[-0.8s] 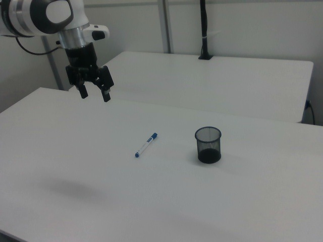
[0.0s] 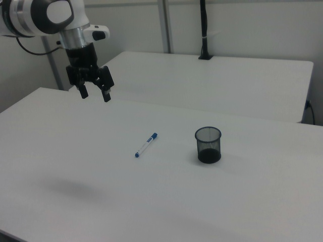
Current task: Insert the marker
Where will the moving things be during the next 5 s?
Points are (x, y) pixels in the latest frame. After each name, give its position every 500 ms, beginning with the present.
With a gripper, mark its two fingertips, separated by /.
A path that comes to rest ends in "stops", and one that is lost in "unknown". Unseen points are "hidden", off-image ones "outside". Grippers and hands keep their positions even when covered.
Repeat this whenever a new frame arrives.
blue and white marker: (146, 145) (146, 145) (146, 145) (146, 145) (146, 145) (146, 145) (148, 143) (151, 139) (156, 134) (179, 116) (200, 100)
gripper: (108, 100)/(87, 97) (110, 101)/(90, 98) (127, 107)/(107, 104) (148, 121)/(130, 117) (155, 130)/(142, 126) (156, 136)/(147, 133) (157, 137)/(150, 136) (156, 138)/(153, 137) (164, 128)/(160, 127) (184, 102)/(180, 101) (211, 88)/(207, 86)

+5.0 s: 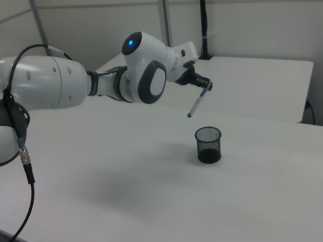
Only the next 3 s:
blue and white marker: (200, 100) (207, 98) (208, 108) (209, 120) (209, 131) (209, 138) (210, 140)
gripper: (210, 88)/(206, 87) (217, 84)/(213, 83) (220, 95)/(216, 94) (220, 109)/(215, 107) (225, 111)/(209, 106) (212, 101)/(194, 95) (160, 90)/(143, 86)

